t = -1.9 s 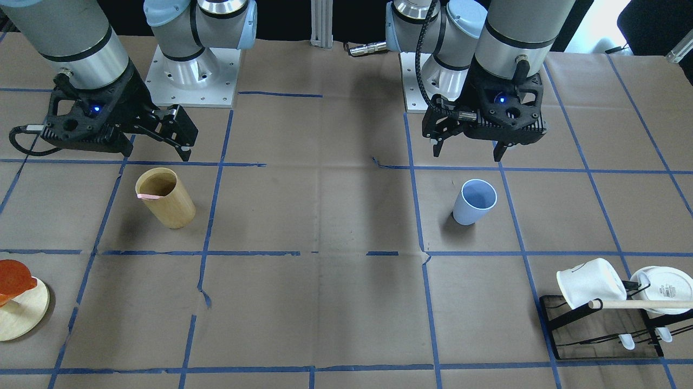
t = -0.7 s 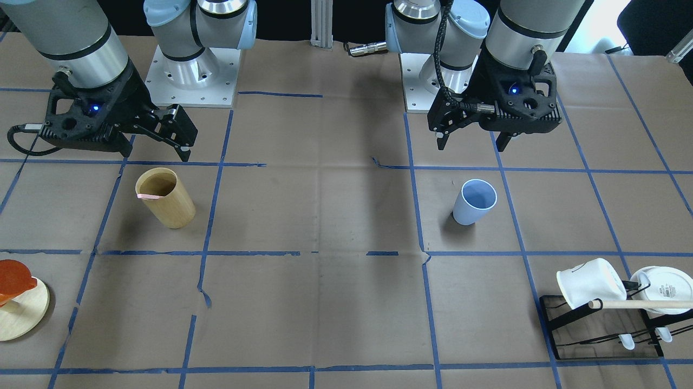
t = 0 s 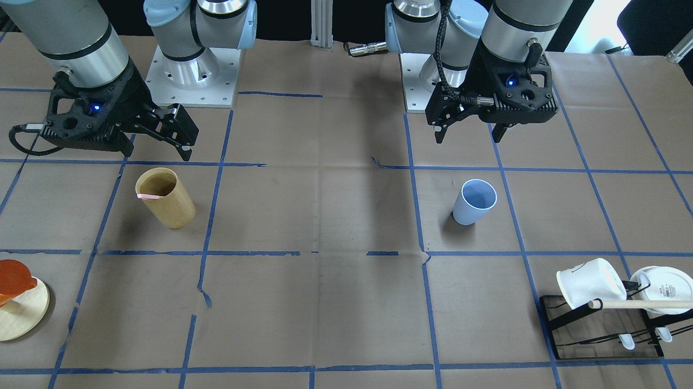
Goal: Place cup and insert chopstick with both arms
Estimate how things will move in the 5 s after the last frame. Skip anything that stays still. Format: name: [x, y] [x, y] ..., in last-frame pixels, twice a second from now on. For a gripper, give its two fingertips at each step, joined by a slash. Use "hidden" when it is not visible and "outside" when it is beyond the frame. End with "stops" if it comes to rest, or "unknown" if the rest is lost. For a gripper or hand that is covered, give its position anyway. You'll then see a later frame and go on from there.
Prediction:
light blue cup: [474, 202] [474, 202] [474, 202] [474, 202] [474, 202] [474, 202] [474, 202] [472, 202] [462, 203] [411, 215] [359, 226]
robot's left gripper: [492, 139]/[440, 140] [494, 143]/[442, 143] [496, 141]/[443, 141] [524, 153]/[474, 154] [528, 168]/[490, 170] [521, 185]/[484, 188] [510, 195]/[475, 195] [499, 199]/[473, 197] [486, 200]/[483, 200] [470, 208]/[468, 208] [378, 221]/[376, 221]
robot's right gripper: [186, 157]/[133, 152] [187, 156]/[134, 152] [188, 157]/[135, 152] [189, 153]/[135, 149] [184, 154]/[129, 152] [175, 159]/[119, 162] [173, 169]/[118, 182] [169, 176]/[116, 189] [164, 185]/[114, 201] [167, 192]/[119, 204] [171, 188]/[124, 198]

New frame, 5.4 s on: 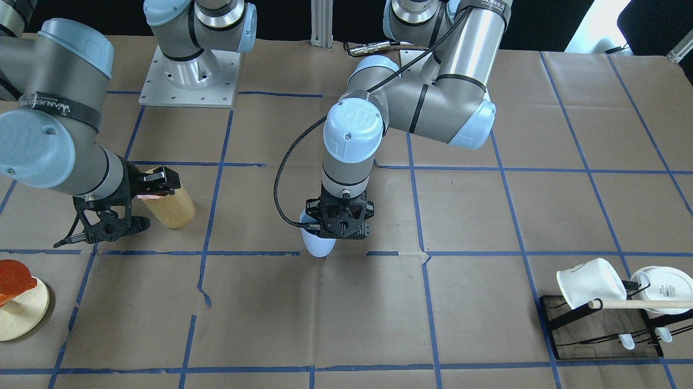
pink chopstick: [158, 199] [158, 199] [159, 199] [156, 195] [148, 186] [163, 183] [222, 195] [281, 207] [301, 206] [310, 206] [310, 207]
robot's left gripper: [338, 228]/[336, 227] [336, 230]/[333, 230] [352, 235]/[318, 234] [412, 198]/[364, 196] [455, 165]/[404, 163] [480, 151]/[428, 151] [485, 144]/[432, 144] stops
robot's right gripper: [170, 189]/[125, 199] [161, 192]/[140, 197] [151, 194]/[146, 195] [139, 194]/[134, 195] [115, 188]/[109, 189] [156, 158]/[150, 159] [218, 172]/[212, 174] [271, 191]/[266, 193] [296, 190]/[291, 192] [303, 192]/[298, 194] [302, 191]/[297, 192]

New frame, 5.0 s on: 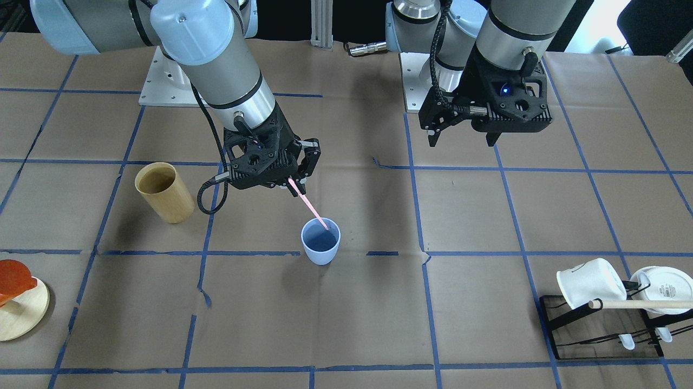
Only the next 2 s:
pink chopstick: [311, 206] [308, 212] [305, 217] stops
robot's right gripper: [302, 191]/[297, 192] [317, 185]/[276, 194] [258, 177]/[204, 187] [202, 152]/[146, 154] [196, 144]/[143, 141]

